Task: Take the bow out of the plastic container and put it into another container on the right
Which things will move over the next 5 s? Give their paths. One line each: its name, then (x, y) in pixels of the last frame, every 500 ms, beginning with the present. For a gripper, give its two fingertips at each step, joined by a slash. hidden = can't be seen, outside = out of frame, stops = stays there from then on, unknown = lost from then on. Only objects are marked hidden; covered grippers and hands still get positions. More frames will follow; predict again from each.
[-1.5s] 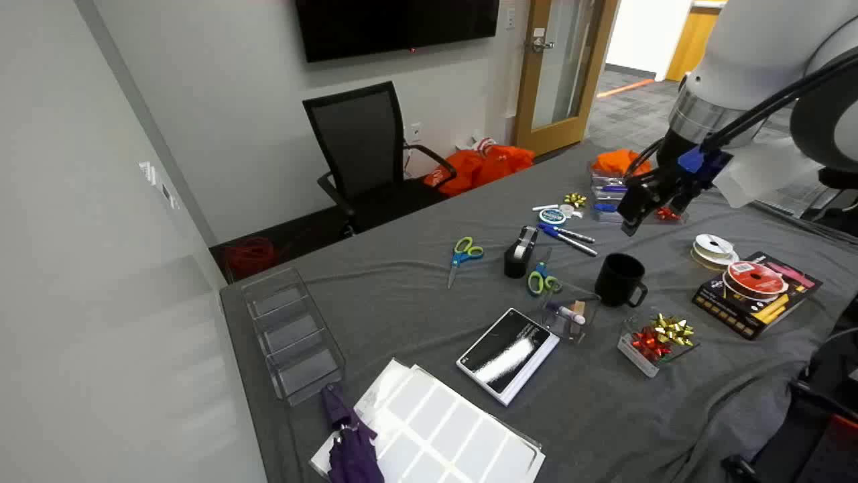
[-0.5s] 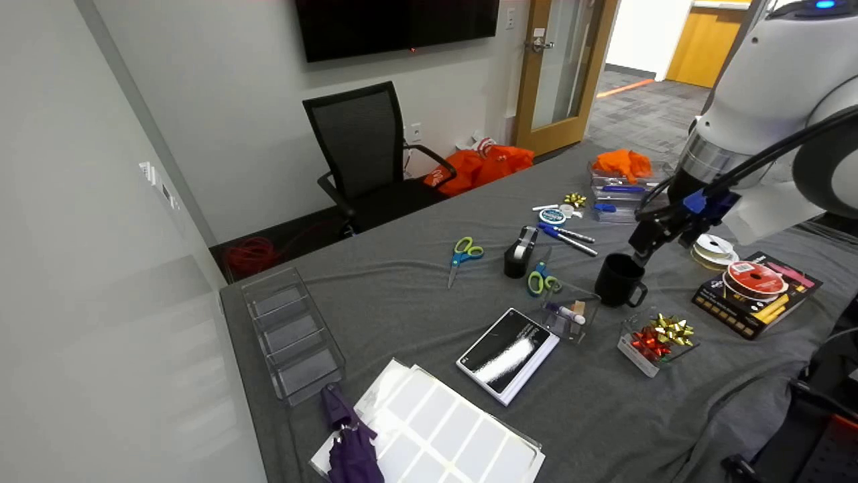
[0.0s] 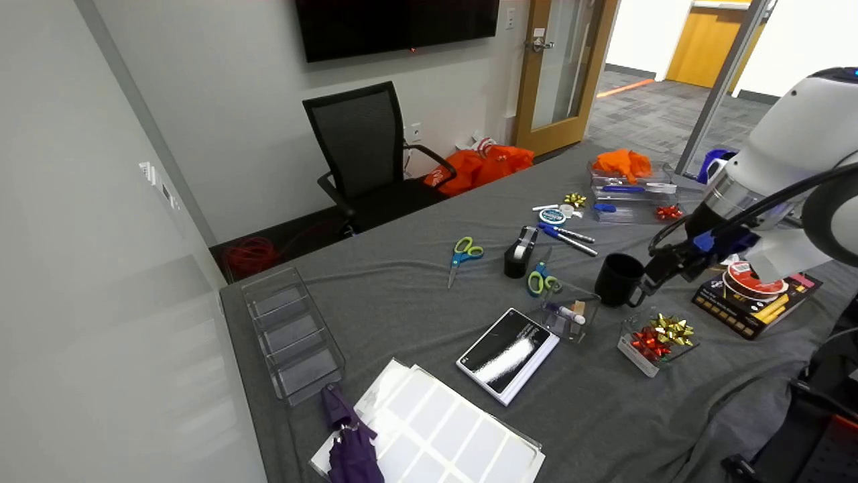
gripper: (683, 275)/(648, 288) (684, 293)/(651, 308) (707, 302)/(676, 324) (708, 301)/(678, 325) (702, 298)/(671, 321) (693, 298)/(661, 319) (691, 301)/(660, 321) (691, 309)/(660, 329) (683, 316)/(658, 331) (674, 324)/(666, 329) (674, 323)/(663, 329)

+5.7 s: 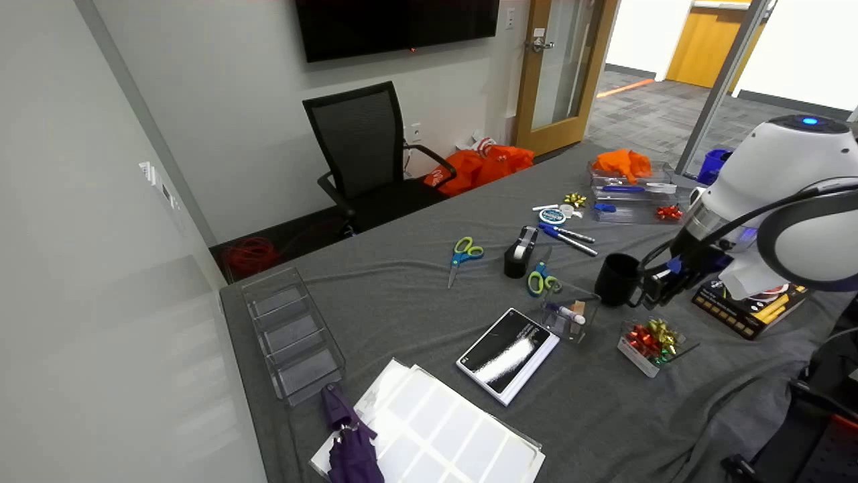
gold gift bow: (662, 335) (668, 340) (672, 343) (672, 343) (672, 344) (673, 348) (670, 350) (667, 343) (669, 335) (680, 317) (686, 281)
gripper: (658, 300)/(647, 304) (664, 275)/(651, 278) (700, 292)/(666, 300) (714, 316)/(665, 320) (697, 332)/(664, 333) (680, 337)/(674, 338) (676, 340)/(676, 340) (664, 330)/(664, 330) (664, 319)/(664, 319) (683, 306)/(683, 306) (695, 267)/(694, 267)

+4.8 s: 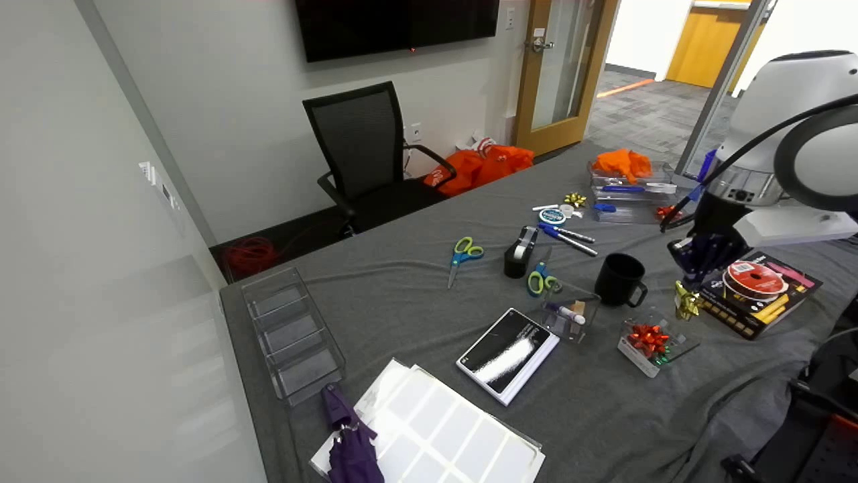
gold gift bow: (686, 301) (685, 251) (683, 202) (676, 186) (668, 174) (661, 163) (661, 180) (656, 195) (653, 202) (652, 206) (643, 211)
gripper: (688, 286)/(688, 286) (701, 233)/(700, 233) (688, 188)/(687, 188) (664, 162)/(663, 162) (656, 156)/(656, 157) (659, 160)/(659, 161) (660, 175)/(660, 175) (647, 191)/(647, 192) (644, 196)/(644, 196) (649, 191)/(645, 198) (650, 180)/(638, 202)

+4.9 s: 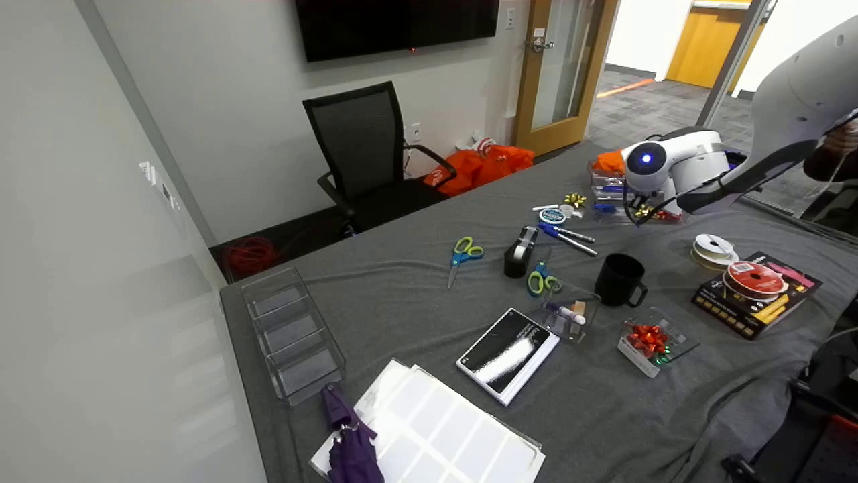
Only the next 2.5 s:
gripper: (650, 184)/(641, 202) (647, 170)/(631, 197) (653, 177)/(637, 203) (665, 191)/(652, 216) (669, 193)/(656, 216) (671, 198)/(658, 217)

